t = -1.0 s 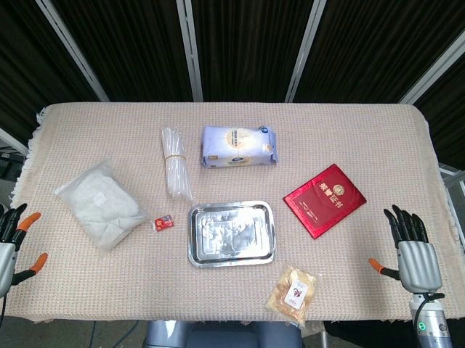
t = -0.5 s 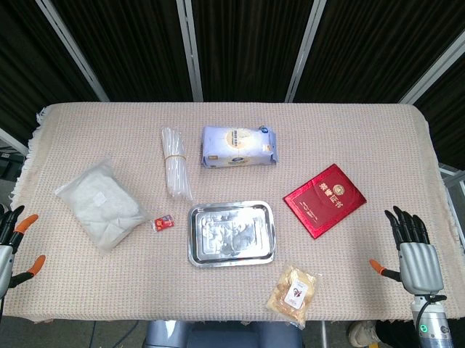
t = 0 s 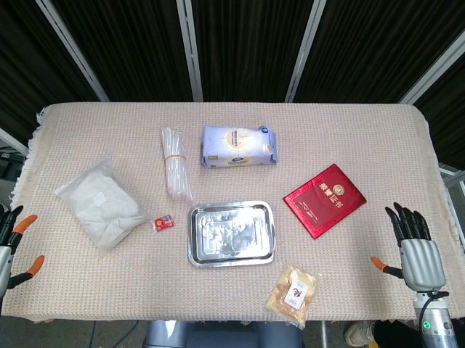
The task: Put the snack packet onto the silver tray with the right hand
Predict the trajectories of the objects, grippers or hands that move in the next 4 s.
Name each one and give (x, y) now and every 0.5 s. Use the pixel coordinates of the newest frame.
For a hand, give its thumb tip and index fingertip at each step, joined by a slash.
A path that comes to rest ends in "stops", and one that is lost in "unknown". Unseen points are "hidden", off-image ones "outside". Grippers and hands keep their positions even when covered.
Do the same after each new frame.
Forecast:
clear packet of golden snacks: (293, 295) (293, 295) (293, 295) (293, 295) (293, 295) (302, 300) (287, 281) (255, 259) (230, 244)
right robot hand: (372, 257)/(387, 208) (338, 257)/(329, 207) (311, 282)/(279, 250) (305, 300)/(271, 281) (302, 304)/(272, 291) (299, 310)/(280, 298) (292, 297)/(264, 279) (262, 276)/(237, 253) (238, 257)/(212, 234)

